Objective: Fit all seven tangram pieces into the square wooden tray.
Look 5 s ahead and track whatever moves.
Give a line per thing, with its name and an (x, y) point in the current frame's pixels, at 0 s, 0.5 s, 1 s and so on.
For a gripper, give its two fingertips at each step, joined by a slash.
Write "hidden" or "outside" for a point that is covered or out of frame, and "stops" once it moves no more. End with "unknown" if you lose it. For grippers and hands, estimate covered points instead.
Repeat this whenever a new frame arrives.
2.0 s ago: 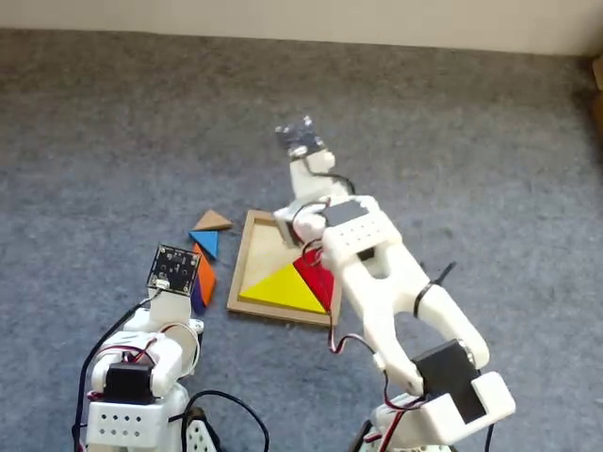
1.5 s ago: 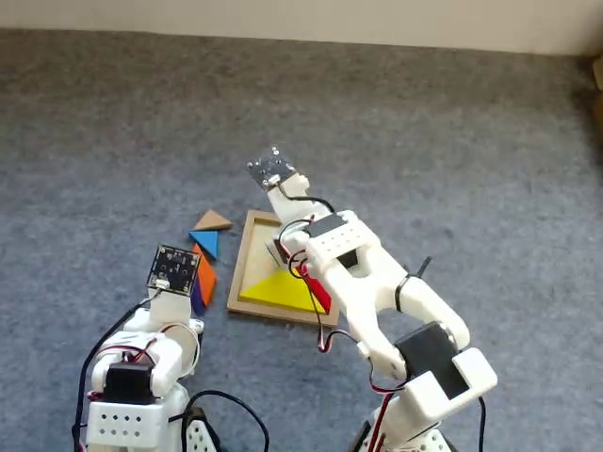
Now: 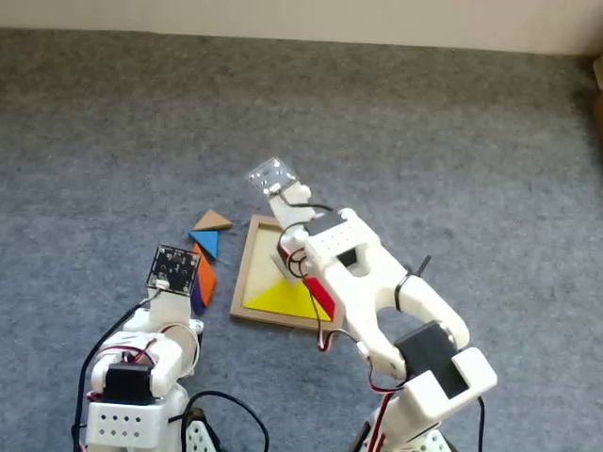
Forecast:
right gripper: (291, 276)/(319, 254) (280, 277)/(314, 252) (284, 281)/(317, 257) (292, 267)/(325, 249) (317, 242)/(349, 231) (330, 241)/(361, 233) (340, 248)/(369, 241) (349, 254)/(378, 249) (357, 255)/(376, 250) (371, 261)/(381, 257) (407, 288)/(417, 287)

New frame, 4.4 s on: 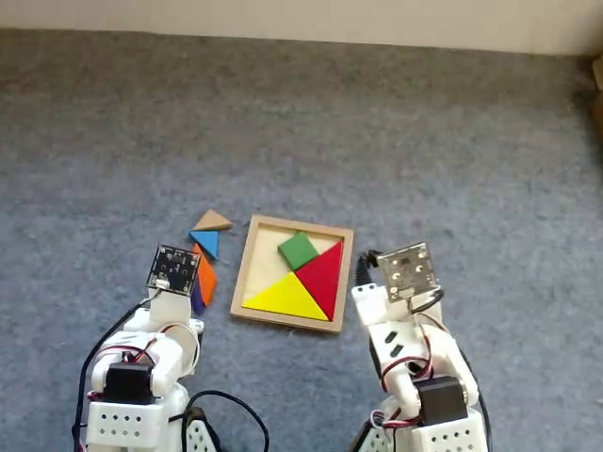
left gripper: (172, 285)/(182, 286) (172, 284)/(181, 285) (170, 281)/(180, 284) (164, 277)/(173, 281) (162, 269)/(172, 273) (170, 249)/(183, 257) (179, 229)/(201, 246) (187, 213)/(216, 237) (192, 213)/(220, 236) stops
right gripper: (364, 256)/(374, 251) (400, 282)/(410, 281) (429, 303)/(438, 305) stops

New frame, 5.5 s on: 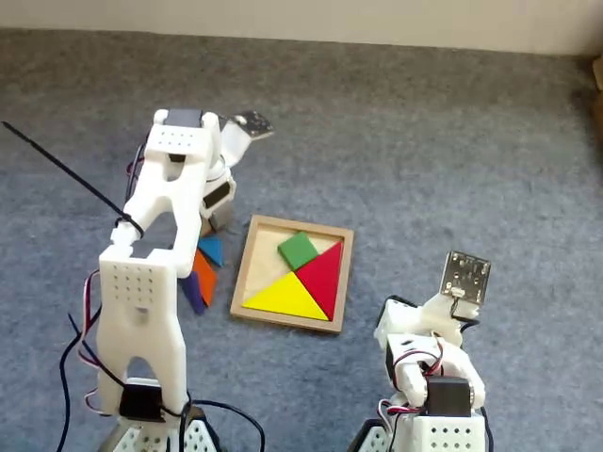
small tan triangle: (205, 223) (234, 226) (283, 234) (296, 228) (311, 230) (320, 231) stops
left gripper: (197, 216)/(217, 230) (226, 221)/(246, 230) (275, 231)/(296, 235) (286, 228)/(308, 224) (299, 232)/(319, 224) (305, 233)/(327, 220) (302, 228)/(333, 210) (292, 218)/(339, 197) (290, 205)/(344, 183) (301, 210)/(358, 184) (309, 219)/(365, 198)

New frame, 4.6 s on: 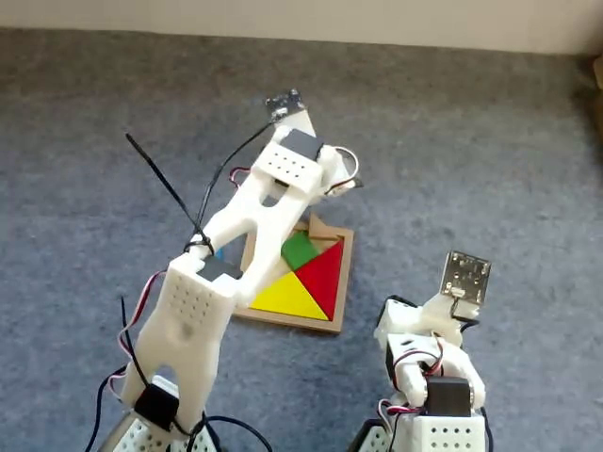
small tan triangle: (320, 229) (321, 233) (322, 240) (322, 240) (322, 240) (322, 240) (322, 240) (322, 240) (322, 240) (322, 240) (328, 241)
small blue triangle: (212, 249) hidden hidden hidden (212, 249) (212, 249) (212, 249) (213, 251) (215, 252) (213, 258) (213, 267)
orange parallelogram: hidden (203, 275) (203, 275) (203, 275) (203, 275) (203, 275) (203, 275) (204, 275) (202, 276) (197, 283) (190, 292)
purple triangle: hidden hidden hidden hidden (190, 285) (190, 285) (190, 285) (191, 287) (187, 291) (177, 303) (171, 311)
left gripper: (303, 212)/(361, 185) (310, 221)/(367, 202) (310, 225)/(365, 209) (265, 218)/(325, 202) (220, 211)/(286, 195) (196, 231)/(263, 219) (190, 262)/(253, 254) (191, 261)/(254, 247) (192, 253)/(252, 234) (193, 257)/(233, 244) (189, 269)/(240, 252)

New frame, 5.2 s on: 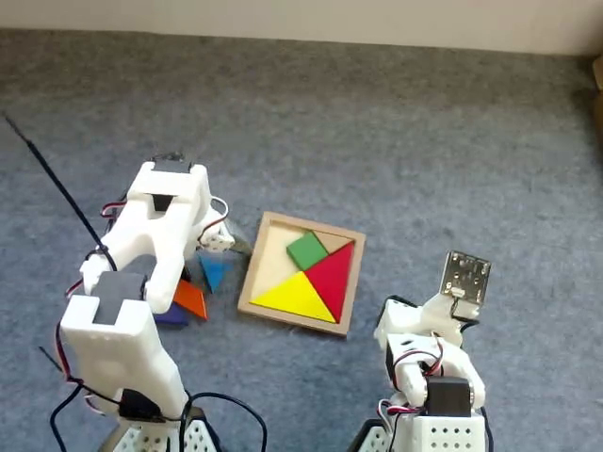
large yellow triangle: (296, 299) (300, 300) (300, 300) (300, 300) (300, 300) (300, 300) (303, 302) (307, 305) stops
small blue triangle: (214, 271) (214, 270) (212, 271) (229, 265) (250, 261) (271, 259) (281, 265) (283, 274) stops
left gripper: (186, 277)/(251, 254) (197, 276)/(236, 271) (197, 277)/(228, 276) (215, 269)/(244, 270) (237, 263)/(266, 267) (257, 259)/(287, 267) (267, 263)/(298, 273) (258, 267)/(292, 276) (206, 254)/(247, 260) (181, 275)/(224, 280) (176, 305)/(218, 313)

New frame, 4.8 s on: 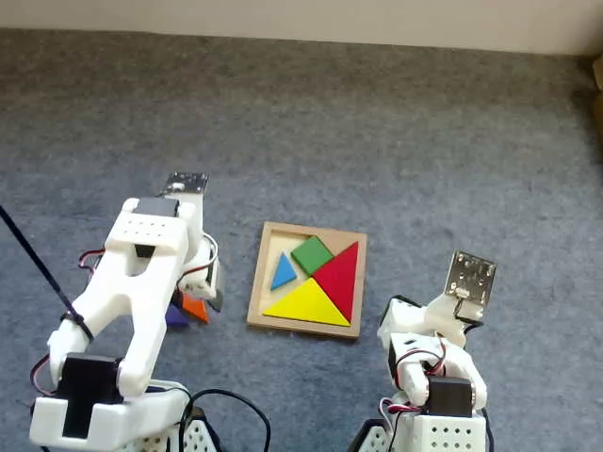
small blue triangle: (283, 273) (283, 273) (283, 273) (283, 273) (283, 273) (283, 273) (283, 273) (287, 274) (298, 276) stops
orange parallelogram: (188, 299) (189, 299) (185, 293) (186, 287) (189, 279) (215, 265) (254, 253) (261, 263) (270, 280) (271, 286) (275, 290)
left gripper: (175, 301)/(218, 310) (176, 312)/(218, 317) (165, 299)/(204, 296) (171, 293)/(204, 283) (175, 283)/(206, 278) (202, 270)/(231, 269) (241, 260)/(270, 263) (249, 268)/(278, 275) (258, 280)/(287, 291) (259, 282)/(291, 294) (259, 286)/(298, 298)

